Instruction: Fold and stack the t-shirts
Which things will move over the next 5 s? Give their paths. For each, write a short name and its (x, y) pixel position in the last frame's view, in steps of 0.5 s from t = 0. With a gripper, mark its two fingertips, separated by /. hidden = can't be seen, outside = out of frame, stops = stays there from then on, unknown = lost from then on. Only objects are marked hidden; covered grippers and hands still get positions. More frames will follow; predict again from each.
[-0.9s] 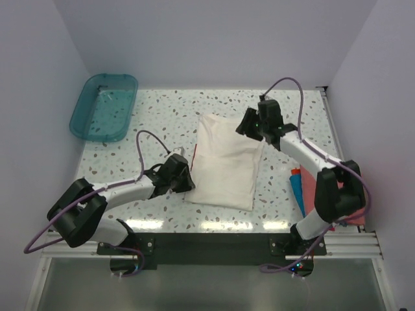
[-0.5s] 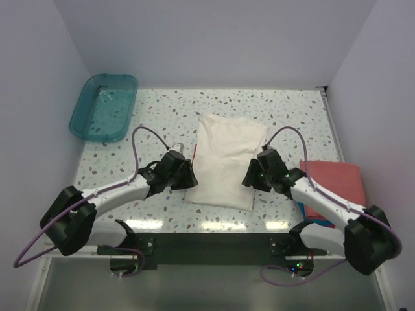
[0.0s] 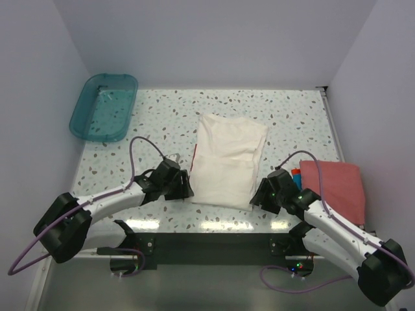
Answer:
white t-shirt with red Coca-Cola print: (227, 161) (227, 161) (229, 161) (232, 161) (231, 150) (235, 140) stops
robot's left gripper: (181, 196)/(193, 193) (185, 198)/(192, 196) (186, 200)/(186, 200) (191, 177)/(191, 177) (201, 133)/(201, 133) (215, 108)/(224, 104) (203, 107)/(210, 105) (226, 134)/(229, 134) (226, 145)/(229, 145) stops
robot's right gripper: (251, 202)/(261, 207) (244, 205)/(251, 209) (246, 214)/(246, 214) (250, 200)/(250, 200) (262, 157)/(262, 157) (267, 133)/(274, 140) (262, 133)/(276, 143) (259, 154)/(266, 158) (257, 150)/(270, 159) (255, 144)/(267, 153) (258, 146)/(258, 146)

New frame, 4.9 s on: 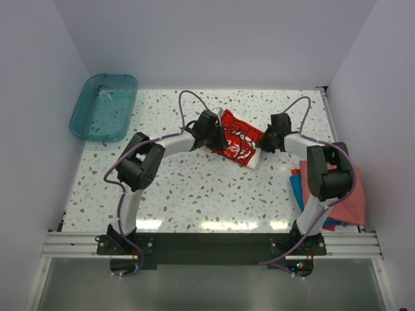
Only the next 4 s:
white t-shirt with red Coca-Cola print: (238, 139) (242, 140) (272, 135) (301, 140) (321, 142) (326, 141) (323, 186) (326, 190) (329, 189)
robot's left gripper: (226, 146)/(229, 145) (222, 141)/(225, 141) (217, 127)/(221, 127) (215, 130)/(219, 130) (216, 131)/(219, 131) (216, 131)/(219, 131) (214, 140)/(218, 140) (210, 138)/(215, 138) (184, 153)/(190, 153)
robot's right gripper: (258, 146)/(258, 146) (268, 144)/(269, 144) (297, 125)/(297, 125) (327, 125)/(327, 125) (344, 123)/(344, 123) (356, 118)/(356, 118) (342, 159)/(358, 185) (306, 150)/(324, 168) (229, 150)/(252, 153)

